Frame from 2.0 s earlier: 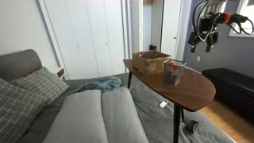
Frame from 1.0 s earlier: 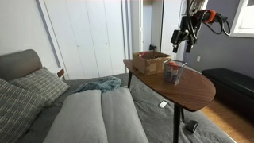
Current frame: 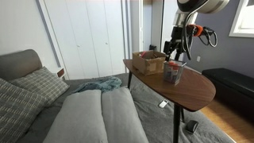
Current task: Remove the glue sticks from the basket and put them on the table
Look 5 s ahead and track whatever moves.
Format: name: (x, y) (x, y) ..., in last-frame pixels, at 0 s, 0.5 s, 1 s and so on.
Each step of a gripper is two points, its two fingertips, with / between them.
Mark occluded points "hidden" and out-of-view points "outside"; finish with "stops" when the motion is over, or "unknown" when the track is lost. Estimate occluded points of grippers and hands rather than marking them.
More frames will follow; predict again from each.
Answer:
glue stick with orange cap: (170, 70) (170, 70) (170, 70) (170, 70) (171, 57) (184, 43) (198, 49) (198, 63) (196, 68) stops
gripper: (176, 60)/(167, 61) (175, 61)/(167, 62) (173, 63)/(168, 63) (173, 63)/(169, 64) (173, 49)/(170, 50) (189, 31)/(185, 32) (201, 42)/(197, 43) (200, 56)/(196, 57) (198, 61)/(194, 62) (198, 60)/(192, 61) (202, 47)/(191, 48)

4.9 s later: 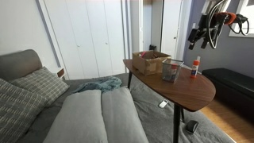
glue stick with orange cap: (173, 72) (173, 72) (173, 72) (173, 72) (173, 72) (173, 72) (173, 72) (172, 69) (176, 61) (185, 50) (193, 56)
gripper: (202, 48)/(191, 50) (197, 47)/(186, 48) (188, 56)/(177, 58) (182, 59)/(171, 61) (179, 61)/(170, 63) (178, 63)/(171, 65) (177, 65)/(171, 67) (175, 65)/(171, 66) (175, 53)/(172, 53) (187, 42)/(183, 43) (195, 47)/(192, 48)

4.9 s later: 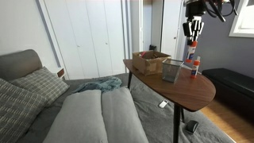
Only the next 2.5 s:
glue stick with orange cap: (191, 52) (196, 67) (196, 75) (196, 78) stops
gripper: (193, 45)/(190, 45) (198, 58)/(195, 59) (197, 67)/(195, 69) (198, 70)/(194, 72) (202, 53)/(194, 56) (209, 33)/(198, 35)

